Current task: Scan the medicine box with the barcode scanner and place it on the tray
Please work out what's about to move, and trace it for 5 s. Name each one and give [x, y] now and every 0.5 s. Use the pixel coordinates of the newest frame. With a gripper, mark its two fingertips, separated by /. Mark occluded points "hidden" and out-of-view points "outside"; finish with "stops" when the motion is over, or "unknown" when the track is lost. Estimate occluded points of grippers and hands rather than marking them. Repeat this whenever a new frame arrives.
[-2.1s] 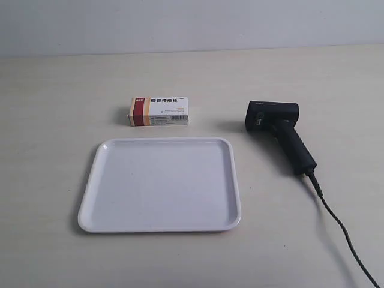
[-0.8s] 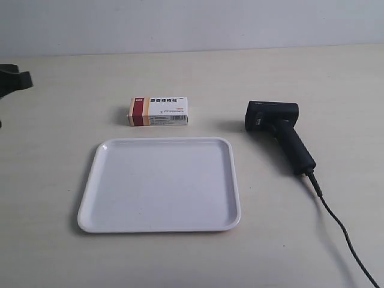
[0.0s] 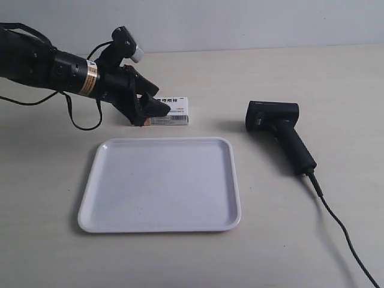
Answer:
white and red medicine box: [158, 112] [158, 112] [168, 112] [171, 103] [157, 126] [149, 148] [146, 147] [145, 148] [144, 151] [141, 145] [138, 142]
black barcode scanner: [283, 133] [283, 133] [283, 133] [283, 133] [283, 133] [283, 133] [283, 133] [286, 135] [290, 136] [295, 131] [297, 125]
robot's left gripper: [158, 93]/[171, 113] [162, 96]/[179, 125] [166, 106]/[176, 123] [181, 73]/[183, 98] [164, 123]/[162, 154] [154, 132]/[153, 163] [154, 133]/[152, 163] [151, 132]/[151, 163] [151, 137]/[150, 167] [150, 132]/[150, 162] [142, 127]/[143, 156]
robot's right gripper: outside outside outside outside [380, 104]/[383, 105] [270, 126]/[317, 119] [263, 134]/[298, 125] [279, 131]/[305, 119] [275, 138]/[302, 122] [278, 134]/[305, 118] [282, 127]/[310, 111]

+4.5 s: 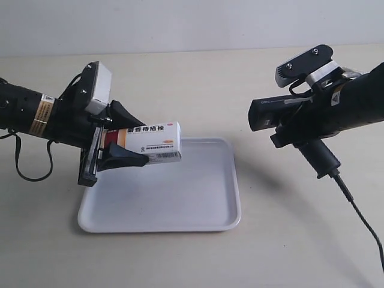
white and red medicine box: [141, 145] [138, 142] [139, 144] [152, 164] stops
black barcode scanner: [295, 131] [297, 125] [294, 125] [278, 139] stops
robot's left gripper: [150, 132]/[150, 162] [142, 127]/[143, 156] [144, 128]/[147, 156] [155, 154]/[160, 179] [150, 148]/[162, 188] [132, 97]/[155, 136] [109, 103]/[110, 104] outside outside stops
robot's right gripper: [278, 134]/[305, 118] [282, 127]/[310, 111] [279, 127]/[306, 113] [263, 142]/[288, 131] [260, 144]/[291, 132] [285, 72]/[327, 59] [375, 44]/[375, 44] outside stops

